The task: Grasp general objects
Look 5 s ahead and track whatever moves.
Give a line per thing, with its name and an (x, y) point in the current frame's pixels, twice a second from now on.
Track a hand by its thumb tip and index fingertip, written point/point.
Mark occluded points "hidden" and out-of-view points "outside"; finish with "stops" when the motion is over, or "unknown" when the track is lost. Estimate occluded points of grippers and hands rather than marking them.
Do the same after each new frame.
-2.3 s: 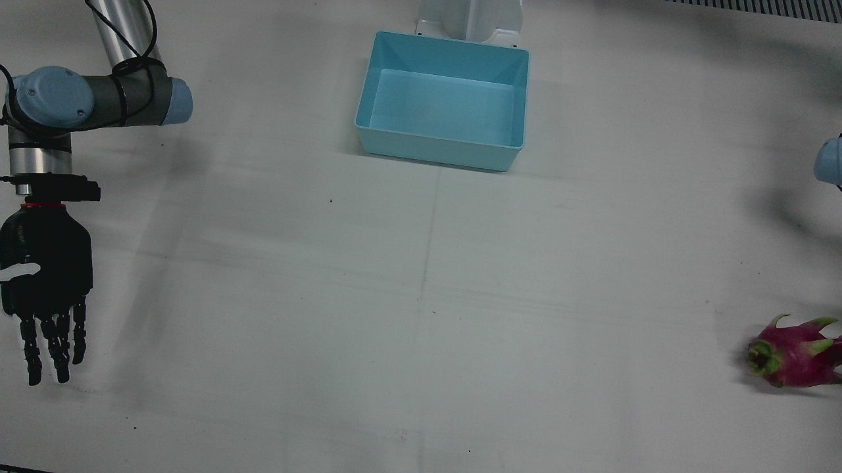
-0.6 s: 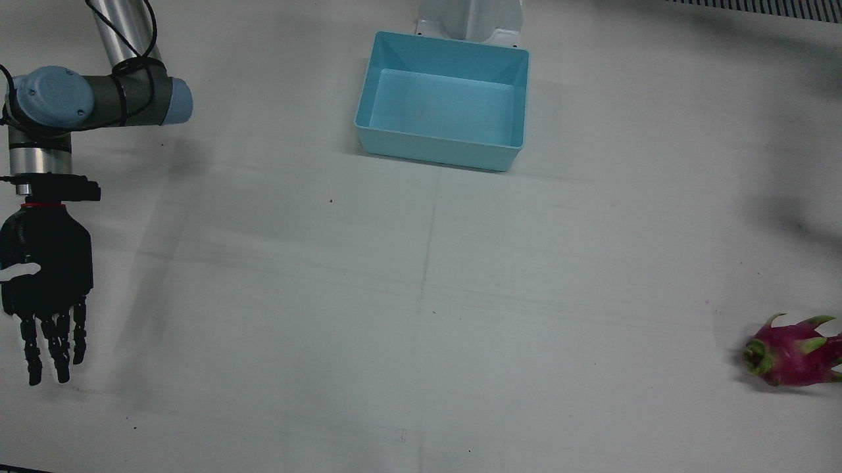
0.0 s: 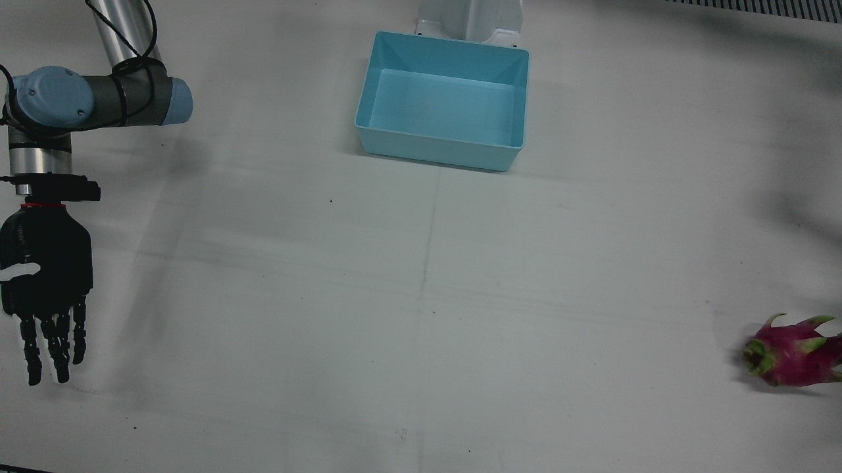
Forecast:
right robot hand: outside (789, 285)/(830, 411) (801, 288)/(836, 416) (813, 292)/(841, 420) (810, 291)/(840, 420) (802, 292)/(832, 419) (783, 297)/(810, 421) (764, 303)/(789, 422) (752, 308)/(773, 418) (747, 311)/(761, 413) (761, 311)/(754, 401)

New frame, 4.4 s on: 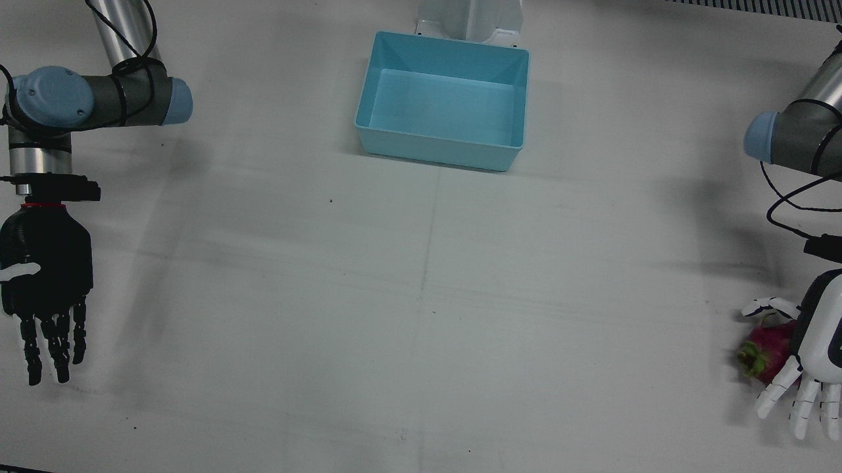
pink dragon fruit: (785, 353) (785, 350) (784, 346) (789, 323) (795, 299) (767, 253) (705, 185) (643, 117) (587, 62) (534, 13) (522, 11)
right robot hand: (745, 311)/(762, 415) (758, 311)/(755, 403) (772, 310)/(749, 391) (768, 294)/(755, 364) (763, 277)/(761, 337) (742, 233)/(731, 282) (704, 163)/(665, 200) (666, 93)/(598, 117) (620, 41)/(542, 54) (567, 0)/(492, 3) (560, 0)/(470, 3)

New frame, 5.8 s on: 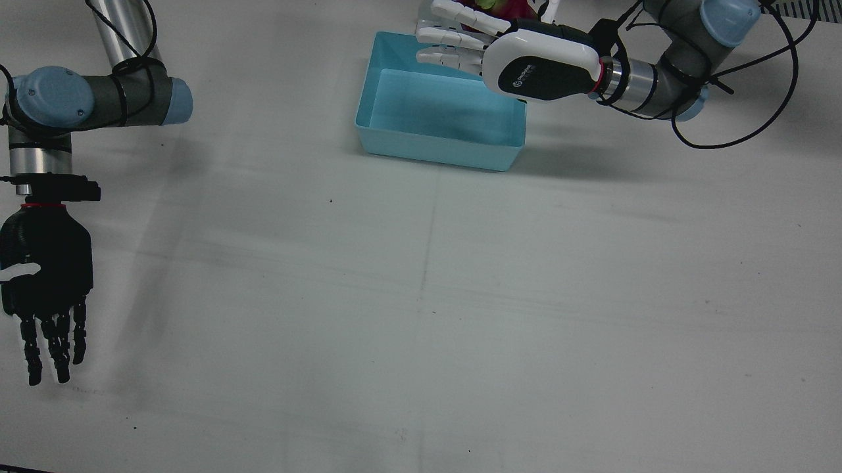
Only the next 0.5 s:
pink dragon fruit: (501, 7) (475, 62)

